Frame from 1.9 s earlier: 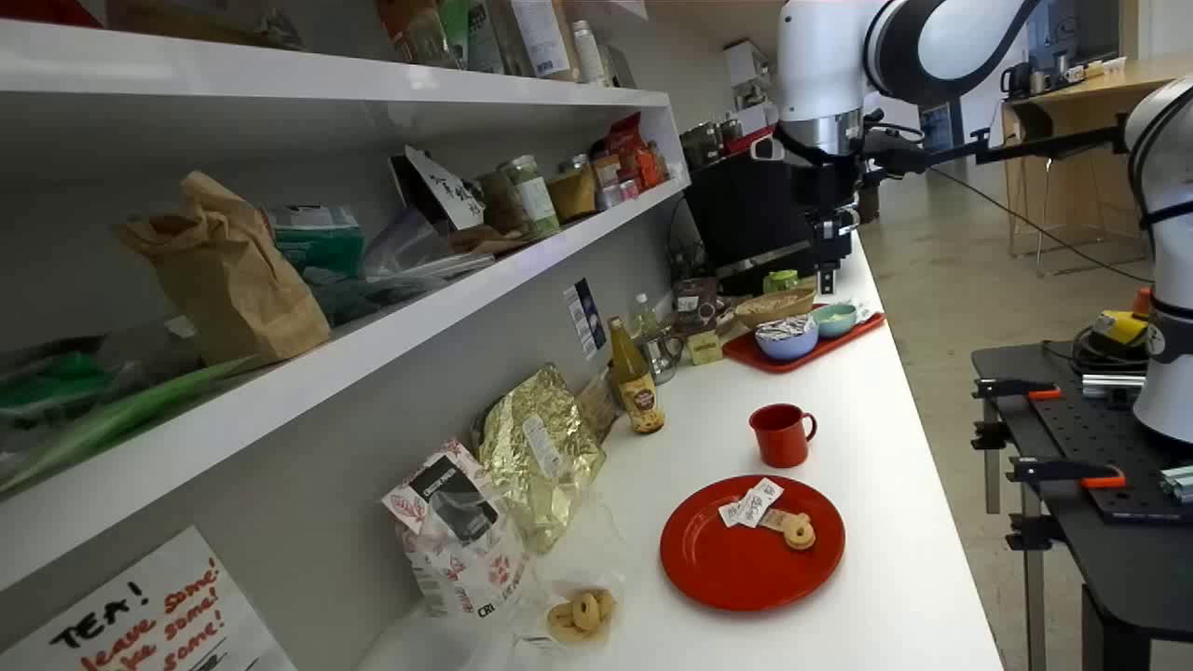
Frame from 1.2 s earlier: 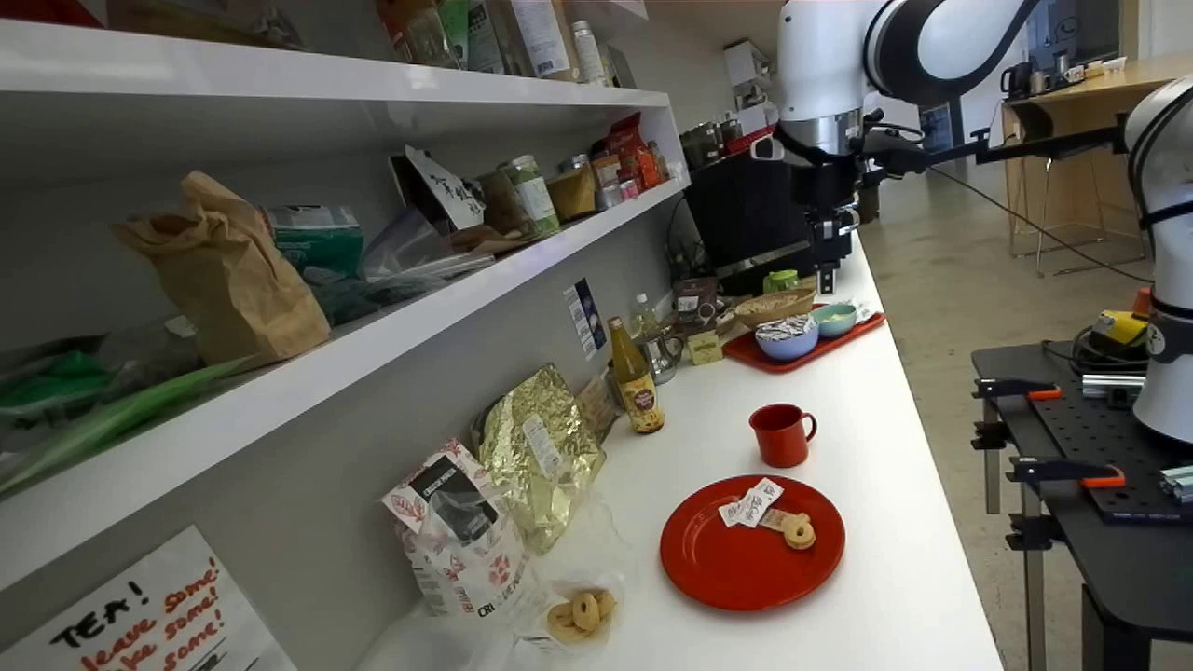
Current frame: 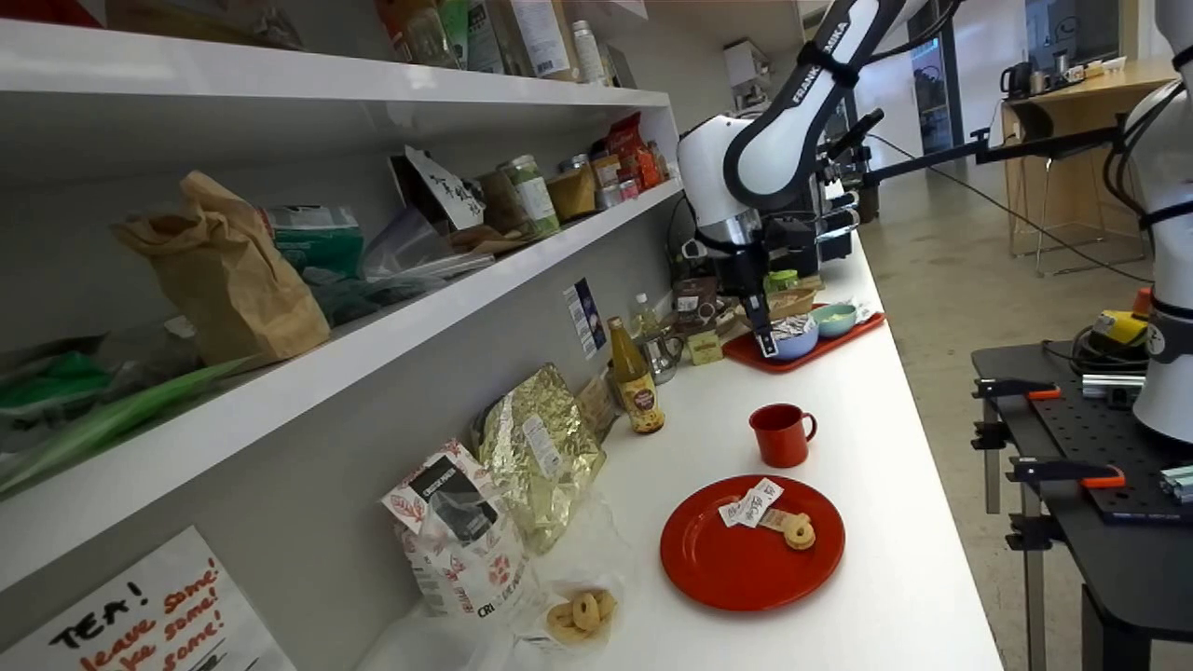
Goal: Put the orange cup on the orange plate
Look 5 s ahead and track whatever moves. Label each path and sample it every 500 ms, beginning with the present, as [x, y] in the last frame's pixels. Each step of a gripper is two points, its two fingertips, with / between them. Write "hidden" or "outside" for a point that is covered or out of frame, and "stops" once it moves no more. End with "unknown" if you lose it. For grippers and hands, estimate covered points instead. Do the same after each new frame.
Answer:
gripper: [764, 335]/[771, 354] [770, 368]/[781, 389] [778, 389]/[794, 411] [778, 404]/[792, 430] [776, 400]/[783, 427] [769, 393]/[772, 420] [767, 402]/[772, 429] [772, 410]/[778, 437] [776, 422]/[781, 441] [779, 432]/[779, 435] [768, 424]/[769, 426]

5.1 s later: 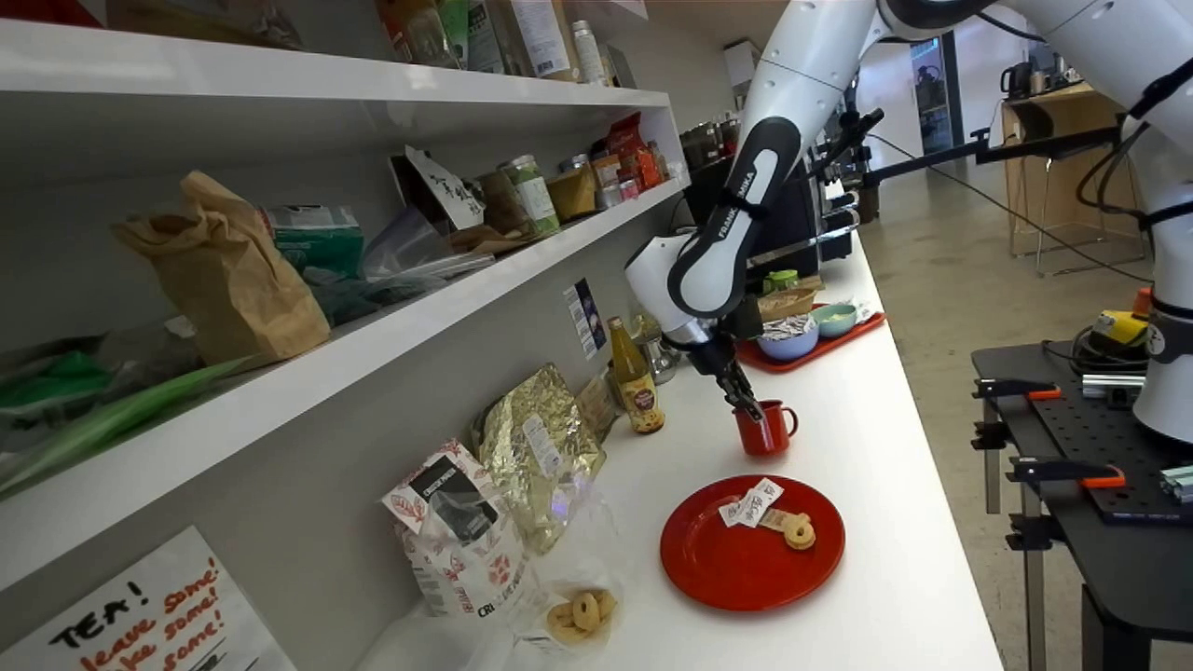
orange-red cup: [762, 427] [738, 426] [715, 428] [714, 443] [714, 468] [713, 489] [724, 509] [728, 517] [729, 523] stops
gripper: [761, 417]/[761, 419] [732, 393]/[732, 395] [714, 413]/[715, 416] [718, 429]/[720, 432] [716, 458]/[719, 462] [717, 479]/[720, 483] [727, 499]/[730, 502] [727, 506]/[730, 509] [733, 514]/[736, 518] [739, 520]/[742, 524] [733, 511]/[748, 529]

